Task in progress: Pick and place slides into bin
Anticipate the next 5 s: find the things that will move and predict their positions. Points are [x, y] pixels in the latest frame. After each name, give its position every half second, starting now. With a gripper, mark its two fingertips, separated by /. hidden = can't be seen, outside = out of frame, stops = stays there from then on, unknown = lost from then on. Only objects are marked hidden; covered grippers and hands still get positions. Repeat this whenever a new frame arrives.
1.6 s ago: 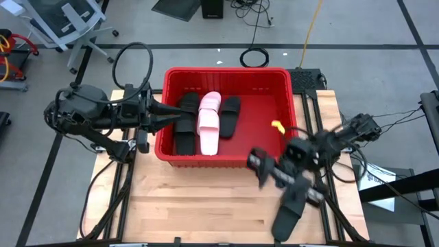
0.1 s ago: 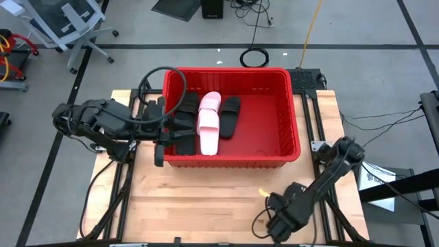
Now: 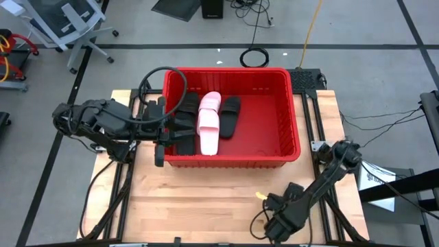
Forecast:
black slide sandal: [290, 210] [286, 211] [283, 212] [274, 216] [275, 197] [282, 146] [254, 80] [231, 78] [224, 106] [229, 123] [232, 127]
robot's left gripper: [195, 128]/[195, 134] [195, 128]/[195, 134] [195, 129]/[195, 134] [195, 129]/[195, 134] [195, 128]/[195, 134] [195, 128]/[195, 134] [194, 128]/[194, 134] [171, 112]/[170, 118] [146, 96]/[146, 101] stops
robot's right gripper: [288, 207]/[291, 199] [292, 197]/[296, 190] [296, 196]/[296, 195] [281, 199]/[281, 199] [253, 191]/[253, 191] [284, 122]/[284, 122] [268, 58]/[268, 58] [239, 53]/[239, 53] [225, 93]/[225, 93] [227, 113]/[227, 113] [232, 116]/[232, 116]

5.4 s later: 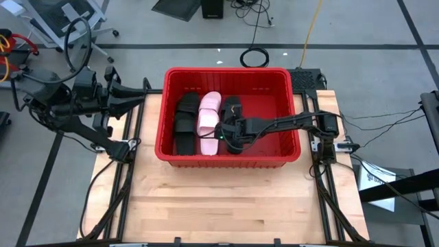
robot's right gripper: [230, 119]/[230, 119] [228, 118]/[228, 118] [227, 119]/[227, 118] [224, 126]/[224, 122] [226, 127]/[227, 119] [225, 124]/[226, 115] [227, 128]/[228, 119] [225, 134]/[227, 125] [224, 134]/[226, 125] [221, 106]/[226, 95] [250, 98]/[252, 85]

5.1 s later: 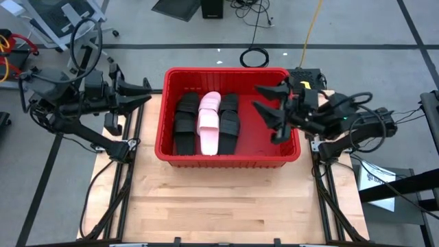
robot's left gripper: [152, 90]/[152, 96] [131, 86]/[130, 92] [125, 83]/[124, 89] [129, 86]/[129, 92] [118, 82]/[117, 88] [134, 99]/[134, 104] [141, 114]/[140, 118] [150, 122]/[149, 126] [155, 125]/[155, 129] [160, 138]/[159, 142] [165, 145]/[164, 149]
robot's right gripper: [255, 101]/[256, 87] [289, 99]/[288, 84] [299, 94]/[298, 79] [302, 79]/[303, 67] [307, 83]/[309, 70] [309, 98]/[309, 88] [320, 112]/[316, 104] [310, 117]/[307, 110] [306, 114]/[305, 108] [303, 116]/[301, 110] [290, 123]/[291, 116]

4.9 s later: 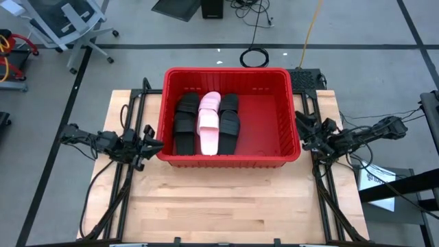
robot's right gripper: [293, 121]/[293, 115] [278, 131]/[281, 123] [279, 136]/[281, 127] [275, 160]/[273, 149] [275, 158]/[274, 147] [278, 155]/[276, 144] stops

